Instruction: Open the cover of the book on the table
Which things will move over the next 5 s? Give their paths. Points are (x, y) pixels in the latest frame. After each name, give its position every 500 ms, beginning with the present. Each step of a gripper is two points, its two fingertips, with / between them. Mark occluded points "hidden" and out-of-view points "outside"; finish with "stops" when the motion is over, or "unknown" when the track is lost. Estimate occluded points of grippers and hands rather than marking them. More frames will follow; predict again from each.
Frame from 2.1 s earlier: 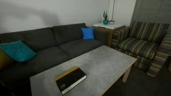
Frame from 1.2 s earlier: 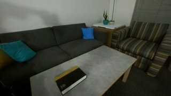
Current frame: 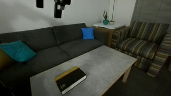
gripper: (59, 17)/(42, 8) (78, 31)/(62, 25) (83, 43)/(70, 36) (82, 43)/(67, 37) (79, 51)/(65, 47) (86, 63)/(72, 59) (87, 69)/(74, 63) stops

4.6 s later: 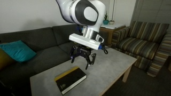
gripper: (87, 68)/(74, 63) (87, 68)/(74, 63) (87, 68)/(74, 63) (90, 72)/(76, 67) (92, 78)/(79, 73) (91, 80)/(78, 75) (92, 79)/(80, 74) (95, 77)/(84, 73) (94, 79)/(84, 75) (94, 84)/(84, 79) (92, 84)/(83, 79)

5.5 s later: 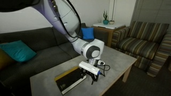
gripper: (92, 84)/(83, 78) (95, 83)/(86, 79) (93, 85)/(84, 81) (90, 85)/(85, 82) (84, 84)/(84, 83) (81, 84)/(81, 84) (79, 82)/(79, 82) (79, 80)/(78, 80) (78, 77)/(78, 77) (79, 75)/(79, 75) (78, 75)/(78, 75)

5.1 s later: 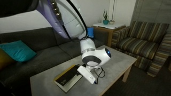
gripper: (78, 75)/(78, 75) (74, 73)/(74, 73) (73, 69)/(72, 69) (72, 66)/(72, 66) (71, 67)/(71, 67) (71, 66)/(71, 66) (71, 63)/(71, 63) (67, 65)/(67, 65) (61, 65)/(61, 65) (65, 68)/(65, 68) (78, 73)/(78, 73)

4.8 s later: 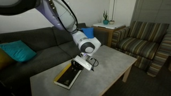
black and yellow hardcover book: (68, 76) (68, 76) (68, 76) (68, 76) (66, 76) (65, 76) (64, 76) (64, 74) (64, 73) stops
gripper: (73, 71)/(72, 71) (82, 75)/(82, 75) (81, 76)/(81, 76) (77, 76)/(77, 76) (75, 77)/(75, 77) (71, 76)/(71, 76) (67, 74)/(67, 74) (64, 71)/(64, 71) (64, 68)/(64, 68) (64, 66)/(64, 66) (60, 64)/(60, 64)

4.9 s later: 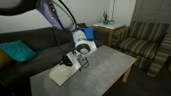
black and yellow hardcover book: (63, 73) (63, 72) (61, 71) stops
gripper: (61, 65)/(61, 65) (57, 64)/(57, 64) (53, 63)/(53, 63) (50, 62)/(50, 62) (49, 62)/(49, 62) (50, 61)/(50, 61) (55, 63)/(55, 63) (68, 66)/(68, 66) (79, 65)/(79, 65) (87, 63)/(87, 63) (93, 63)/(87, 63)

